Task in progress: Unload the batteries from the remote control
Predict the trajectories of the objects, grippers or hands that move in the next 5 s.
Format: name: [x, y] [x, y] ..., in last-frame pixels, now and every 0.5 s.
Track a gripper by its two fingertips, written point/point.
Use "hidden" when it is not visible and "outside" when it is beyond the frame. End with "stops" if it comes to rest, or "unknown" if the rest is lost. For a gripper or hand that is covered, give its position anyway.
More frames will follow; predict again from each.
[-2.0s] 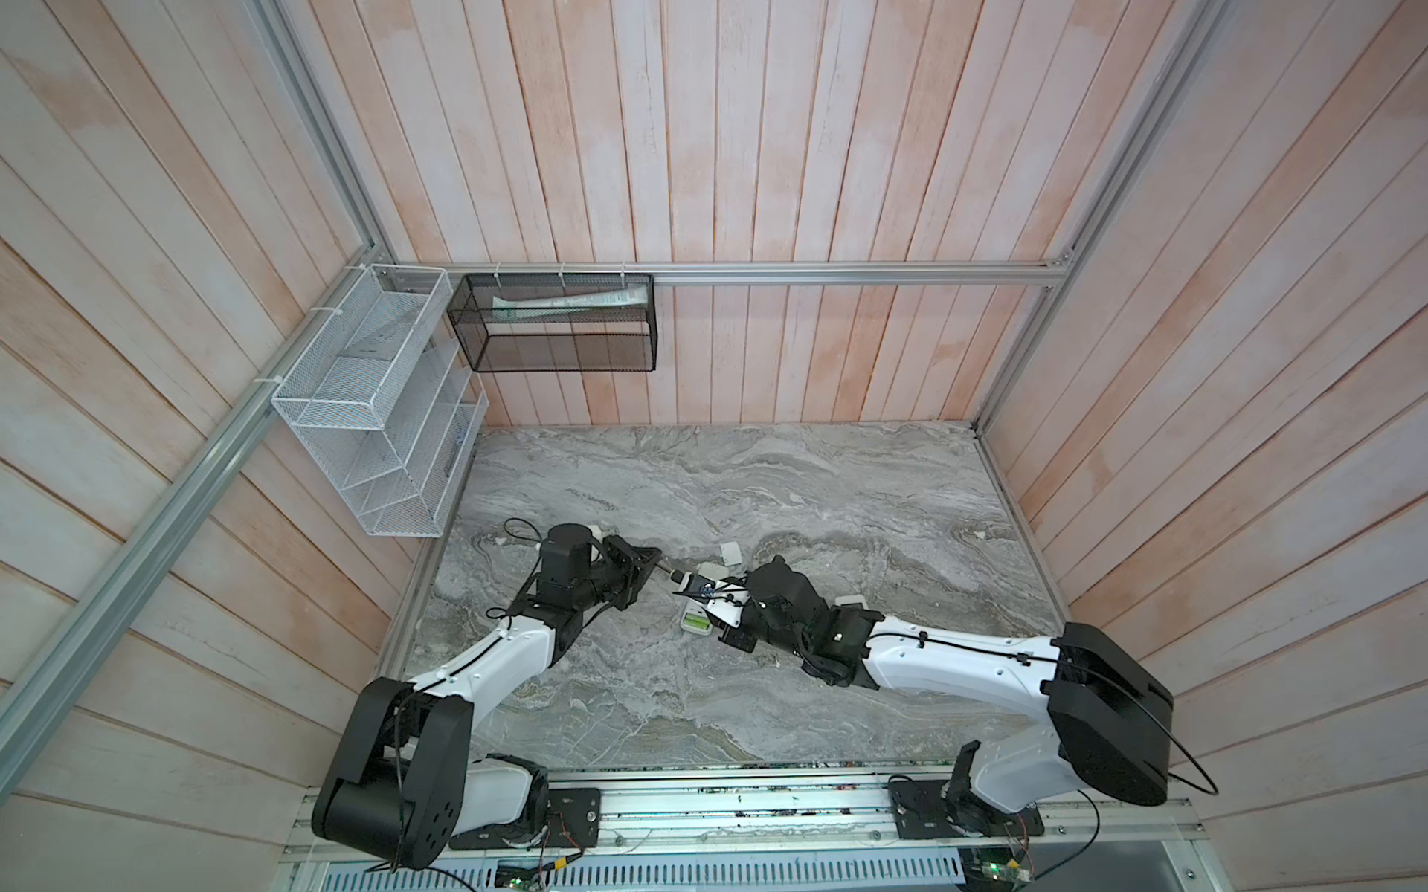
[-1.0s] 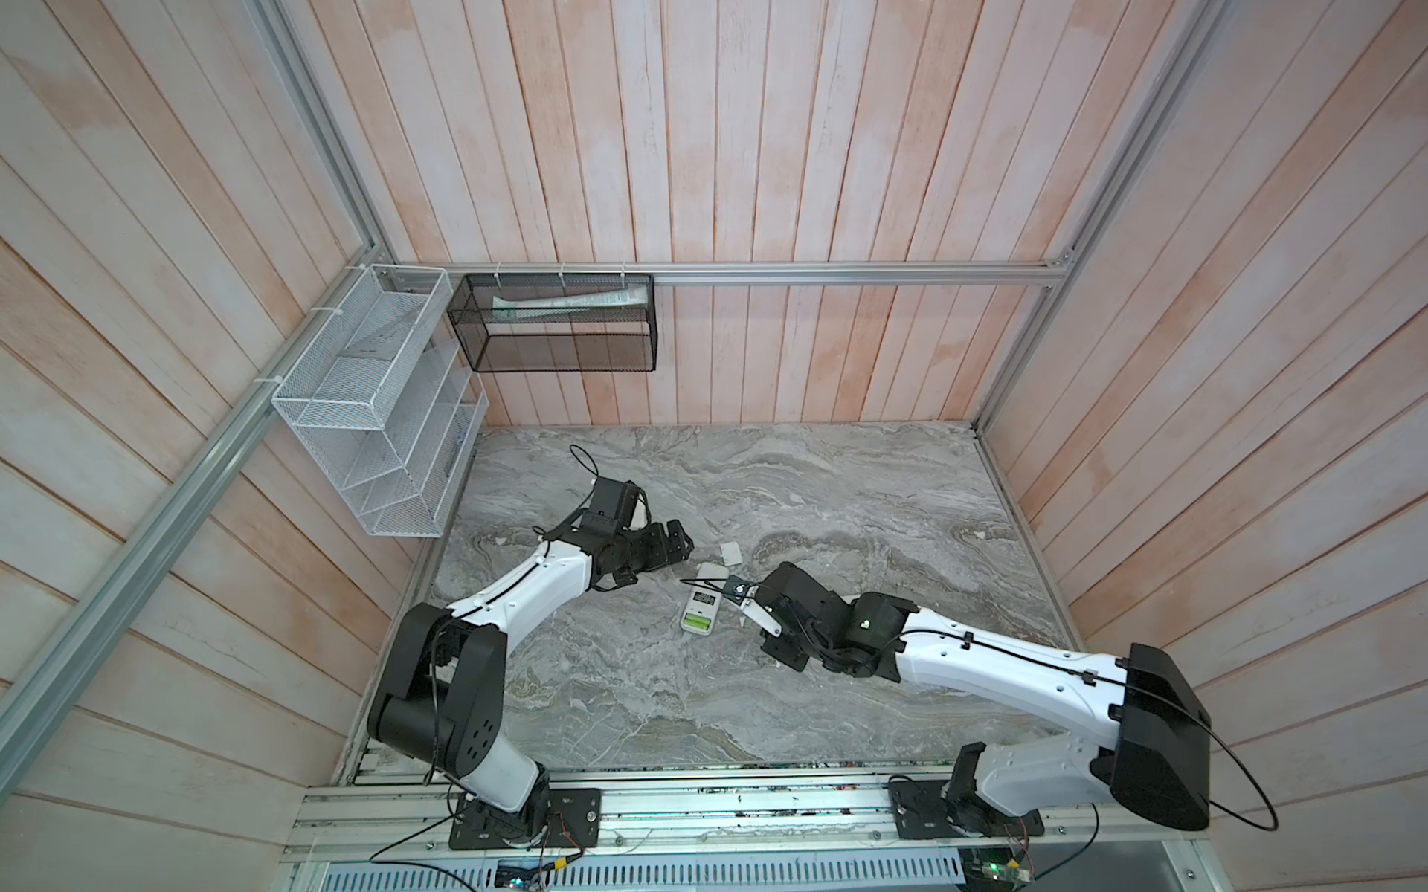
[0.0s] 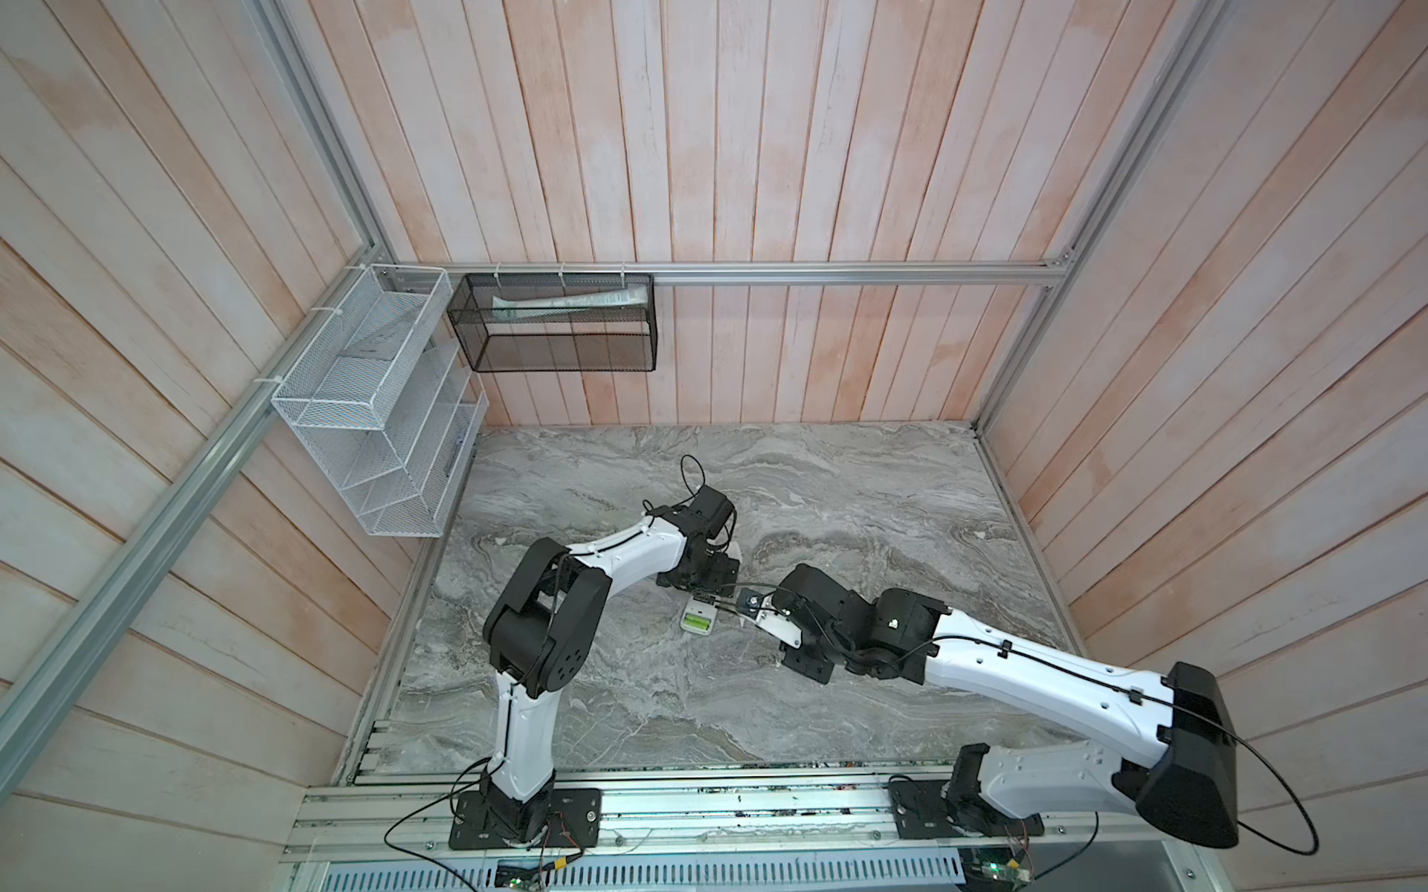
black and yellow screwdriver: [772, 642] [764, 641] [755, 640] [747, 640] [742, 640] stops
right gripper: [788, 662]/[799, 653] [782, 662]/[792, 652] [777, 662]/[786, 651] [772, 662]/[781, 651] [768, 662]/[777, 651] stops

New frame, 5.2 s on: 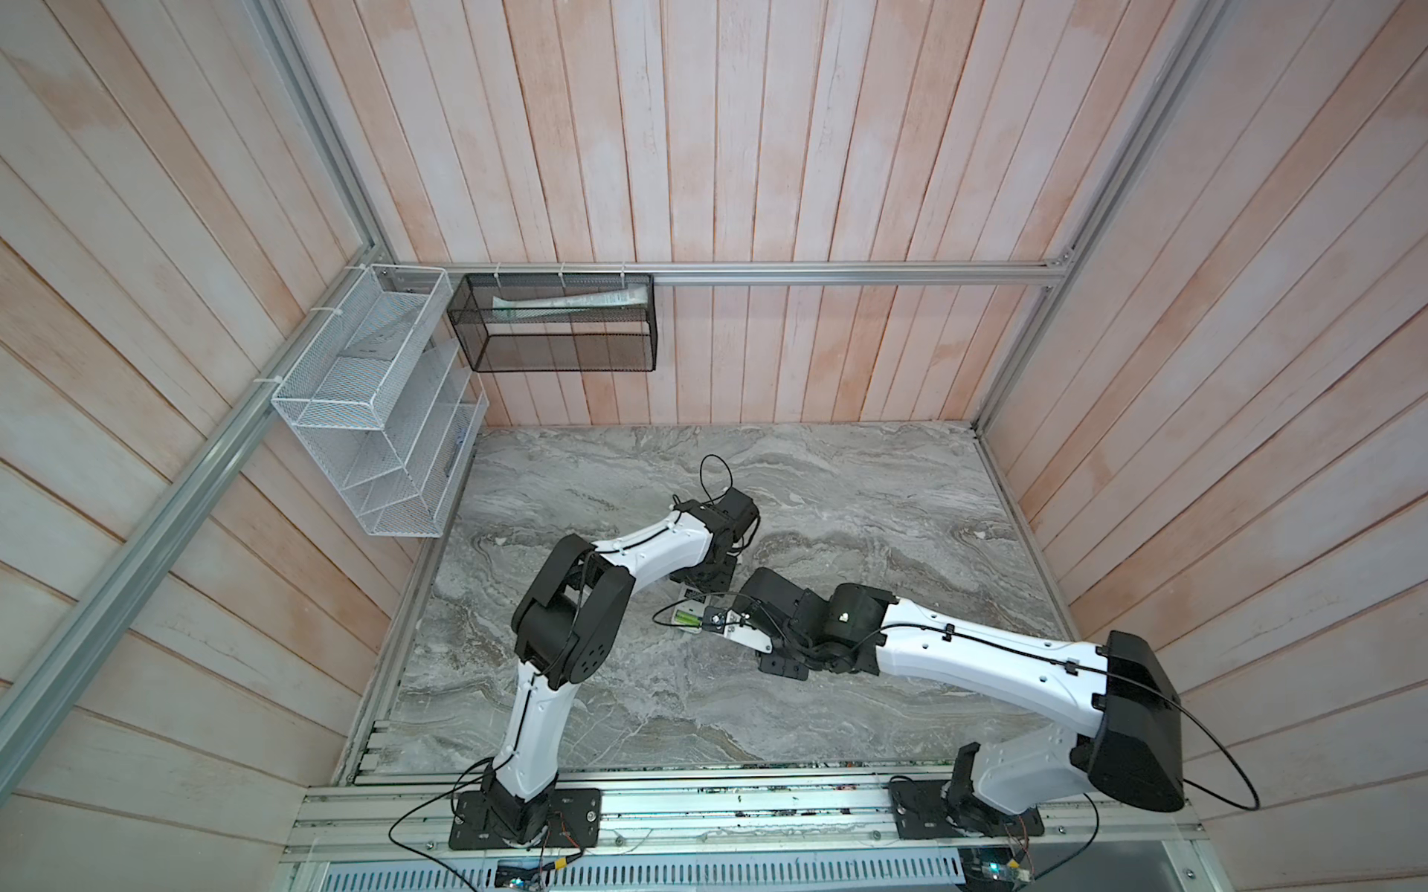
black and yellow screwdriver: [732, 638] [732, 638] [731, 638] [729, 639] [730, 641] [735, 643] [738, 644] [741, 641] [765, 636] [763, 635] [731, 633]
left gripper: [721, 589]/[694, 580] [721, 589]/[694, 580] [721, 589]/[694, 580] [720, 589]/[693, 580] [717, 589]/[690, 580] [714, 588]/[686, 579] [711, 586]/[682, 578] [709, 583]/[680, 577] [707, 580]/[678, 575] [705, 575]/[676, 575] [696, 569]/[669, 571]

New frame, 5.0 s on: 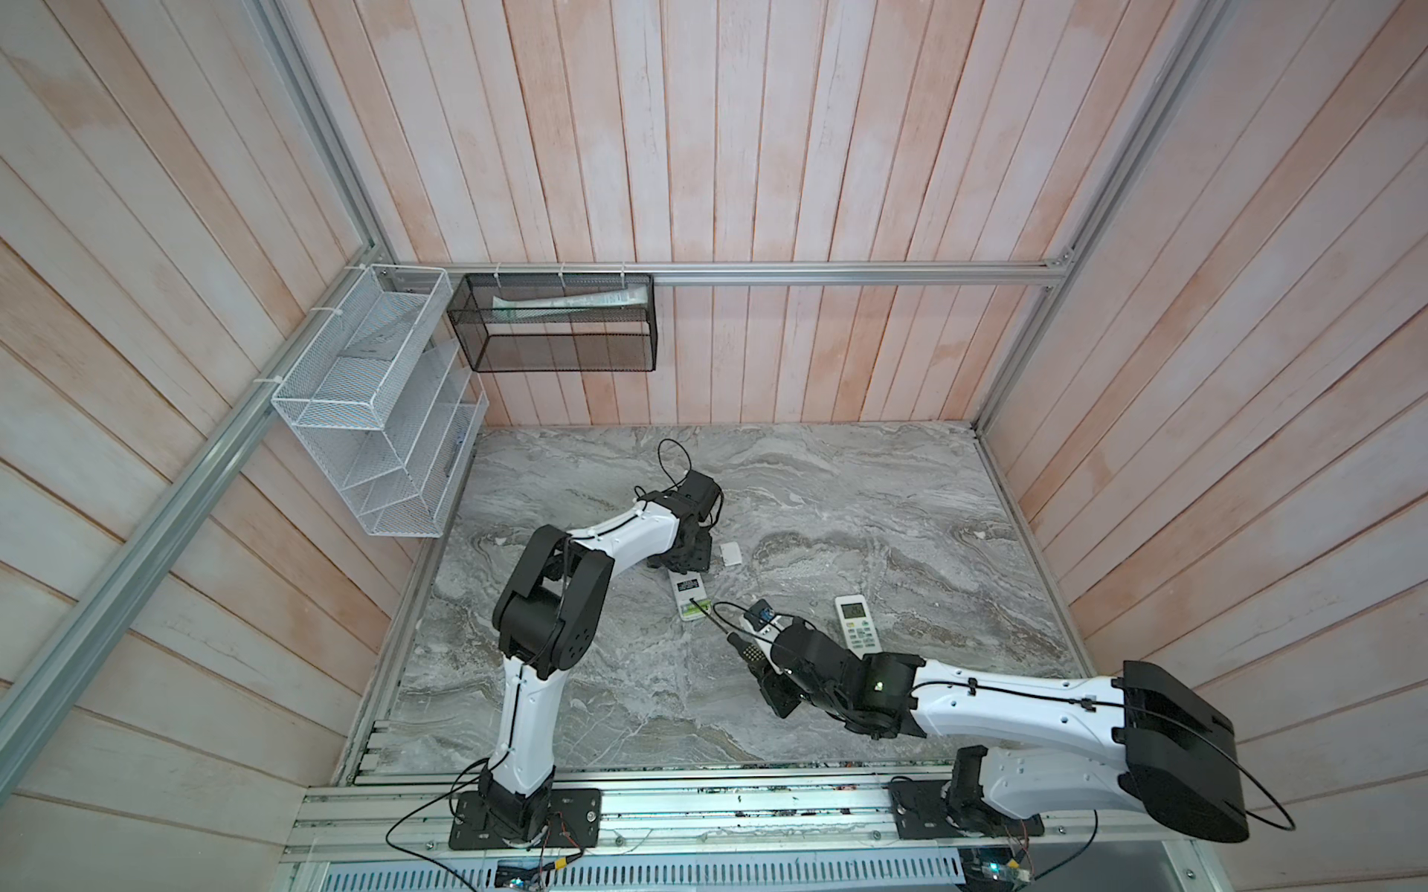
black and yellow screwdriver: [732, 633] [723, 636] [723, 633] [735, 618] [739, 607] [739, 609] [741, 611] [741, 611] [738, 610] [734, 603] [742, 597]
green battery: [694, 607] [698, 604] [707, 598] [703, 578] [703, 578] [703, 578] [705, 578] [705, 578] [707, 578] [705, 578] hidden
green battery: [696, 611] [701, 609] [712, 600] [705, 573] [705, 573] [705, 573] [707, 573] [707, 573] [712, 566] stops
left gripper: [696, 569]/[669, 571] [689, 569]/[663, 575] [676, 578]/[660, 582] [670, 586]/[652, 598] [678, 574]/[672, 602] [702, 599]/[684, 629] [699, 605]/[677, 627] stops
right gripper: [750, 662]/[761, 653] [741, 665]/[752, 656] [741, 665]/[752, 656] [748, 649]/[759, 640] [754, 636]/[766, 627] [757, 636]/[768, 627] [758, 637]/[769, 627] [757, 636]/[768, 625] [752, 630]/[763, 619] stops

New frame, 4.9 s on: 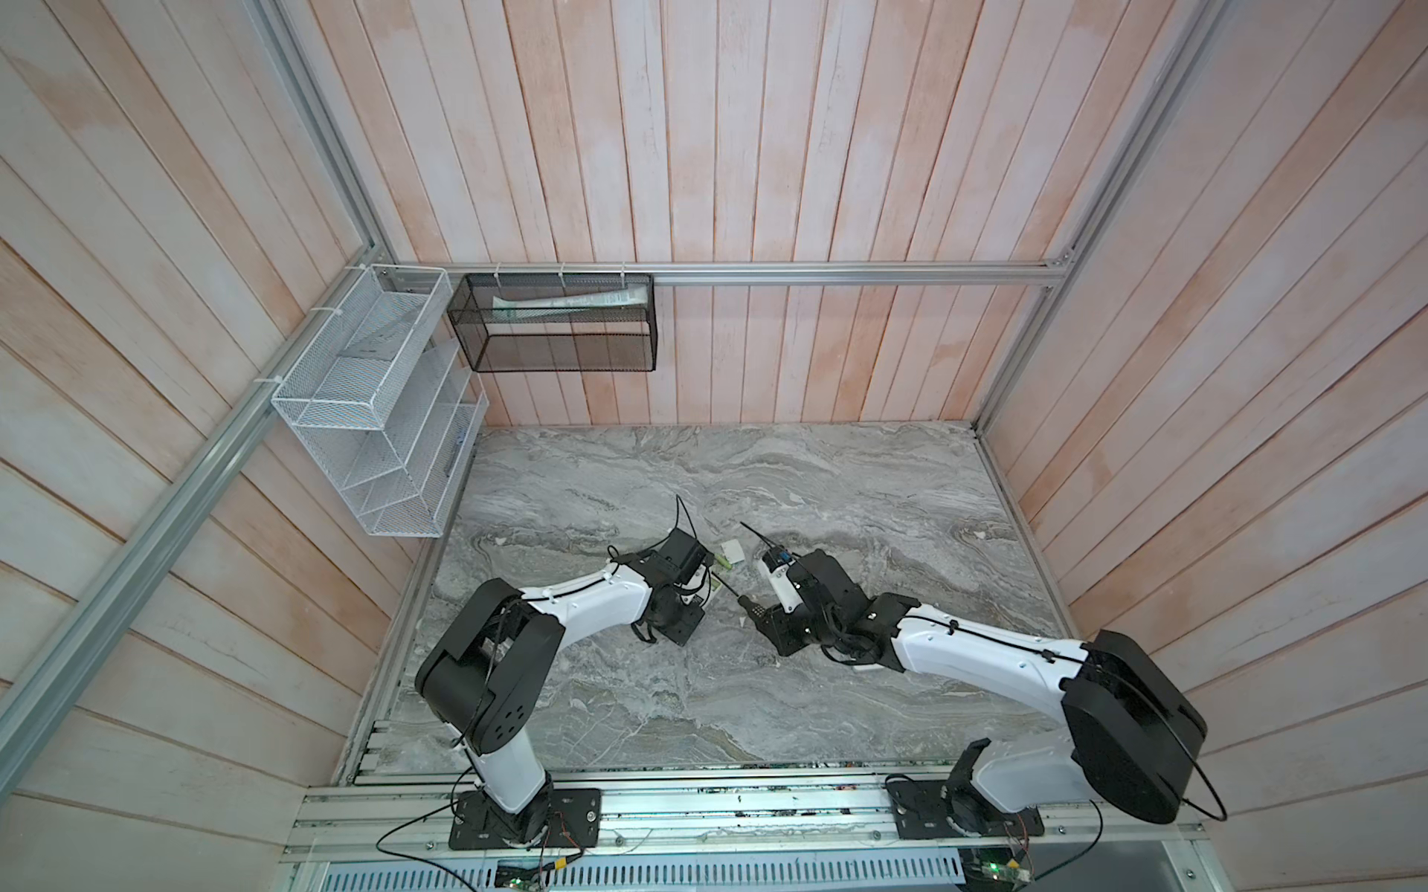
white remote with open battery compartment: [689, 598] [689, 598] [692, 598] [692, 598] hidden hidden hidden [685, 598] hidden hidden [634, 573]
black and yellow screwdriver: [741, 598] [752, 595] [747, 607] [742, 609] [734, 611] [735, 613] [738, 613] [751, 599] [784, 587] stops
left gripper: [703, 611]/[678, 629] [703, 611]/[678, 629] [705, 613]/[681, 631] [705, 614]/[681, 632] [707, 615]/[683, 636] [707, 615]/[683, 636] [707, 615]/[683, 636] [701, 613]/[677, 632] [672, 602]/[646, 610] [663, 586]/[644, 597] [672, 569]/[669, 592]
right gripper: [756, 624]/[768, 613] [770, 622]/[781, 611] [763, 627]/[774, 615] [755, 627]/[766, 616] [741, 631]/[752, 622] [742, 633]/[753, 624] [746, 633]/[757, 624] [759, 623]/[772, 614] [789, 615]/[802, 608] stops

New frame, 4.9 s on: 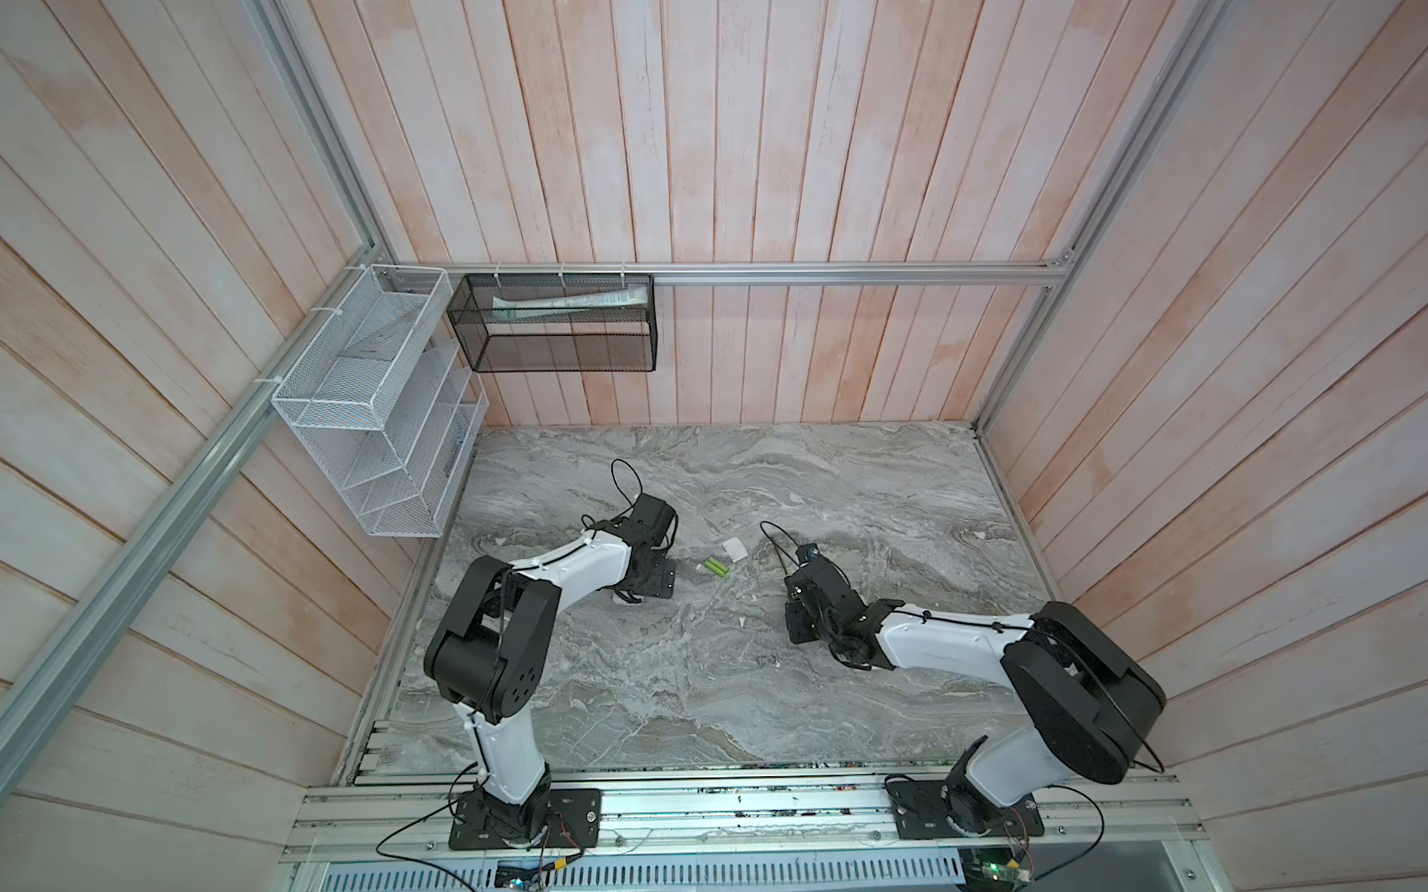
white remote with display: hidden hidden [859, 633] [859, 633] [859, 633] [859, 633] [855, 632] [828, 608] [791, 579] [770, 572] [755, 567]
left gripper: [672, 573]/[667, 595] [676, 551]/[674, 580] [680, 553]/[678, 584] [700, 558]/[698, 593] [707, 558]/[705, 594] [707, 557]/[705, 593] [707, 557]/[707, 593] [716, 552]/[714, 588] [744, 546]/[735, 568] [752, 537]/[744, 556] [751, 537]/[740, 551]
right gripper: [792, 611]/[806, 607] [788, 611]/[810, 607] [786, 587]/[799, 616] [828, 596]/[830, 630] [839, 619]/[841, 651] [842, 635]/[866, 638] [840, 640]/[869, 633] [819, 626]/[847, 617] [784, 604]/[810, 592] [759, 593]/[784, 582] [744, 587]/[770, 576]

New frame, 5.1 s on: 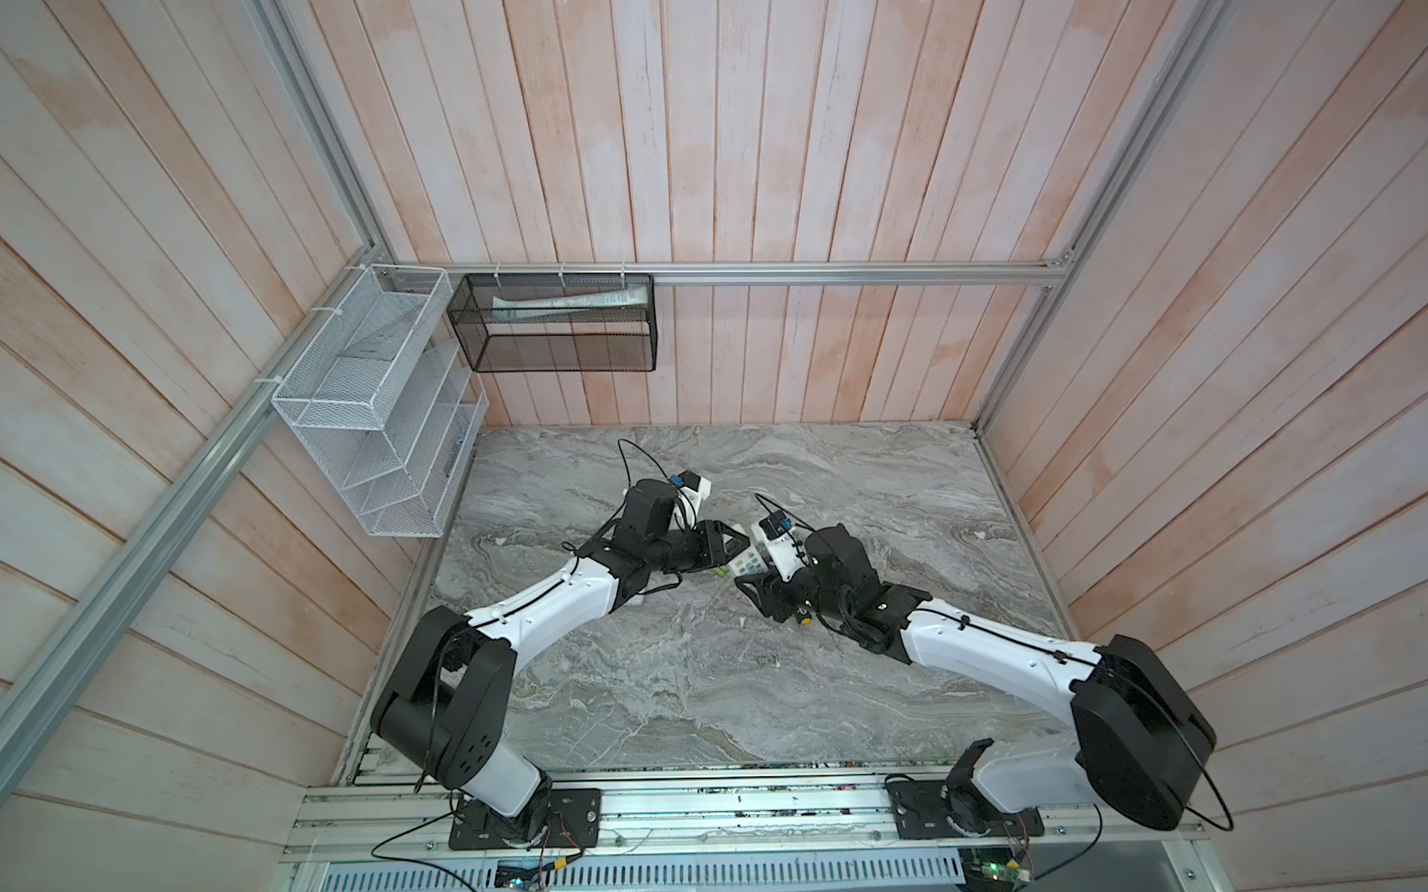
white remote with display: [752, 566] [747, 562] [745, 562] [735, 566] [738, 566] [740, 563] [742, 562] [749, 557] [763, 545] stops
left gripper: [750, 537]/[739, 551] [745, 537]/[736, 549] [743, 537]/[734, 549] [738, 541]/[731, 554] [744, 543]/[735, 555] [747, 541]/[739, 552] [749, 541]/[742, 551] [742, 534]/[733, 545] [722, 515]/[709, 532] [711, 504]/[694, 526] [716, 512]/[695, 537]
right gripper: [741, 586]/[768, 575] [736, 582]/[763, 573] [734, 580]/[761, 573] [745, 569]/[757, 585] [743, 570]/[748, 583] [742, 571]/[744, 582] [739, 571]/[743, 581] [746, 567]/[751, 572] [764, 558]/[773, 553] [774, 558]/[786, 545] [770, 560]/[778, 541]

